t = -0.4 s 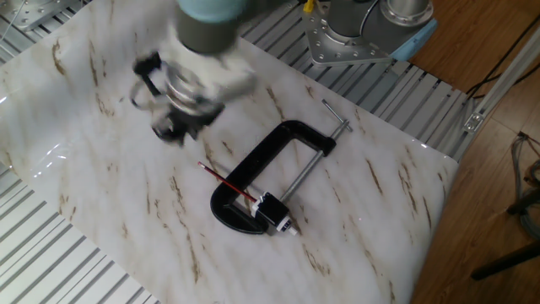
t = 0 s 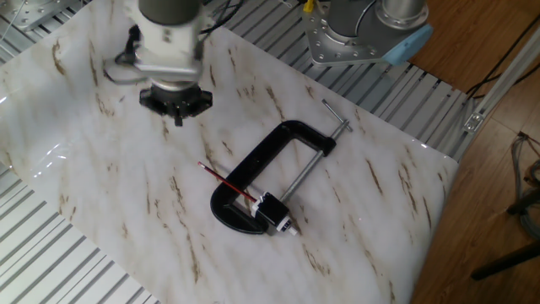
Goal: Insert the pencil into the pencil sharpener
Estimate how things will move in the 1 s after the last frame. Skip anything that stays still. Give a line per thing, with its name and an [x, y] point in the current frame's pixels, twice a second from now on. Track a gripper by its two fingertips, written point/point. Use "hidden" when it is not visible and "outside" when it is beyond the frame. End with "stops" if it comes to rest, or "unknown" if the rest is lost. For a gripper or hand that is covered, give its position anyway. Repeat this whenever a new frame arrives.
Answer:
gripper: [180, 121]/[180, 121] [189, 124]/[189, 124] [193, 128]/[193, 128]

